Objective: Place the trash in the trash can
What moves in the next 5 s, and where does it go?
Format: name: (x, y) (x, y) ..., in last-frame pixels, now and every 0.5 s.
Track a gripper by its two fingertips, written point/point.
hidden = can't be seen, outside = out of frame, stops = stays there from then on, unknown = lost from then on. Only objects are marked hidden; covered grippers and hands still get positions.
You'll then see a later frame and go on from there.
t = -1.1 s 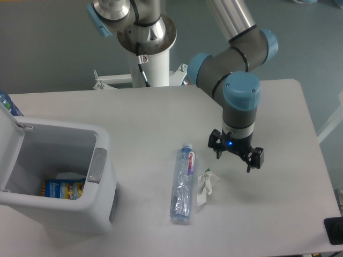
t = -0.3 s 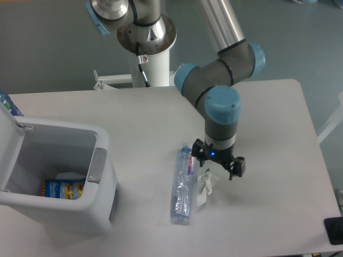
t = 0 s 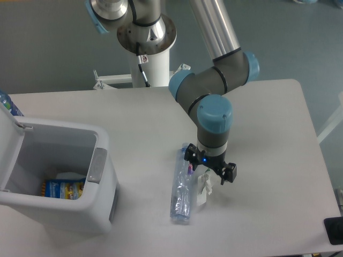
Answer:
crumpled white wrapper: (206, 186) (208, 191) (214, 203) (179, 203) (112, 181) (59, 172) (57, 179) stops
gripper: (221, 182)/(195, 169) (211, 184)/(211, 184) (216, 191)/(216, 191) (180, 190)/(180, 190) (90, 152)/(90, 152) (73, 149)/(38, 125) (133, 165)/(93, 147) (218, 198)/(181, 191) (229, 204)/(194, 200) (234, 200)/(200, 198) (222, 206)/(190, 203)

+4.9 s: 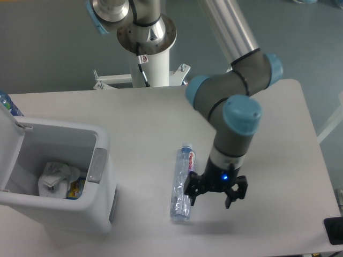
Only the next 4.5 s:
clear plastic bottle: (183, 184) (183, 184) (183, 184) (164, 179) (139, 174) (114, 168) (56, 159) (76, 166) (85, 169) (86, 168)
gripper: (229, 206)/(197, 203) (196, 205)/(166, 200) (191, 207)/(169, 204) (186, 213)/(184, 213) (173, 216)/(170, 216) (99, 186)/(95, 184) (24, 170)/(18, 165) (40, 196)/(3, 158) (139, 203)/(97, 175) (260, 188)/(222, 179)

